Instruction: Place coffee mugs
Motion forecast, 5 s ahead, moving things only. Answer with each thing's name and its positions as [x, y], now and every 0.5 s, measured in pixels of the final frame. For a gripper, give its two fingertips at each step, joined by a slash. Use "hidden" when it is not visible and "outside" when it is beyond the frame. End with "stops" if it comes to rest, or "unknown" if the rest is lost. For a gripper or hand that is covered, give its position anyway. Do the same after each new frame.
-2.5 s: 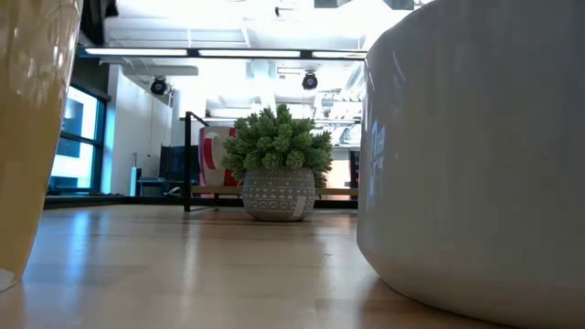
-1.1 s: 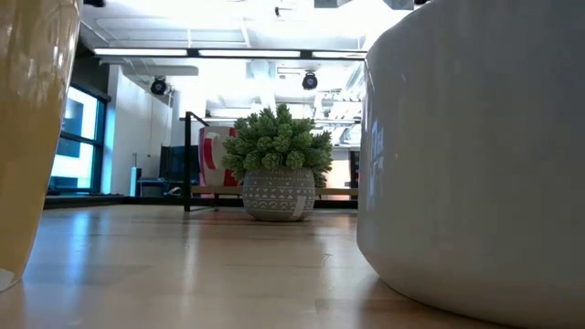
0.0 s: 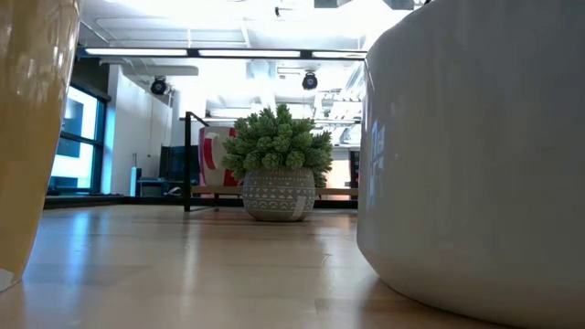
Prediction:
green mug: hidden hidden hidden hidden hidden hidden [377, 29] [341, 60] [329, 91] [324, 121] [320, 150]
right gripper: outside outside outside outside outside outside outside [344, 66]/[350, 69] [341, 90]/[347, 92] [337, 119]/[343, 121] [333, 149]/[339, 150]

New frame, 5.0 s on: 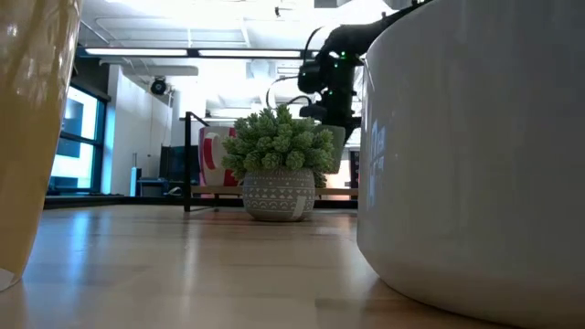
green mug: [320, 150] [319, 154] [318, 158] [317, 162] stops
right gripper: [333, 149]/[339, 150] [333, 153]/[339, 154] [333, 157]/[339, 158] [332, 160]/[338, 160] [329, 161]/[335, 162] [331, 163]/[337, 163] [327, 164]/[339, 163] [324, 140]/[337, 143] outside outside outside

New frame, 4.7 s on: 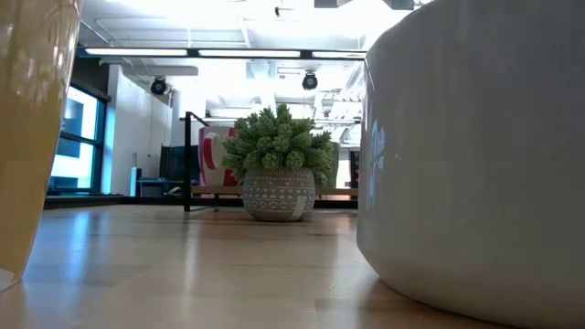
white mug: [494, 157] [494, 157] [494, 157] [494, 157] [494, 157] [494, 157] [497, 159] [484, 139] [435, 91] [367, 33] [365, 103]
right gripper: outside outside outside outside outside [494, 82]/[539, 91] [481, 111]/[504, 117] [458, 109]/[468, 115] [418, 71]/[424, 79] [369, 23]/[371, 30] [365, 93]/[368, 98]

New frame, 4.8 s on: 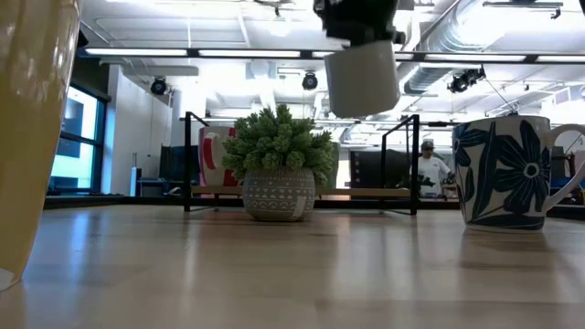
white mug: [362, 80] [369, 137] [369, 155] [369, 155] [368, 155] [369, 158] [368, 166] [367, 166] stops
right gripper: [364, 69]/[367, 75] [367, 128]/[370, 133] [367, 148]/[370, 152] [366, 149]/[369, 152] [366, 149]/[369, 152] [367, 152]/[369, 155] [366, 159]/[368, 163] [364, 160]/[367, 164] [363, 160]/[366, 164] [361, 159]/[366, 162] [358, 154]/[362, 155]

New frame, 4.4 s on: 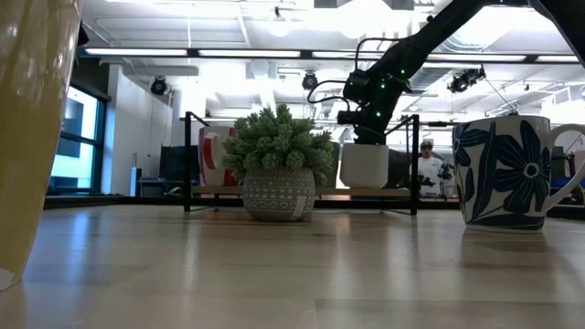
right gripper: [362, 160]/[367, 164] [358, 155]/[363, 156] [355, 149]/[359, 149] [374, 130]/[379, 128] [429, 89]/[435, 87] [483, 48]/[490, 47] [503, 91]/[519, 89] [515, 137]/[539, 135] [512, 144]/[528, 143] [511, 145]/[525, 144] [509, 145]/[521, 144]

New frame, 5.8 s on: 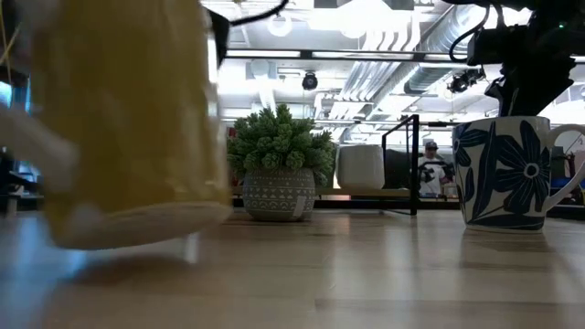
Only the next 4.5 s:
yellow mug with white handle: [123, 111] [298, 18] [327, 52] [344, 58] [360, 53] [383, 80] [383, 108] [384, 135] [387, 145] [392, 143]
left gripper: [133, 73]/[142, 80] [278, 18]/[271, 26] [311, 51]/[303, 57] [328, 58]/[319, 64] [340, 56]/[330, 63] [360, 81]/[350, 88] [361, 100]/[351, 106] [362, 119]/[352, 124] [365, 126]/[355, 132] [369, 126]/[359, 132]

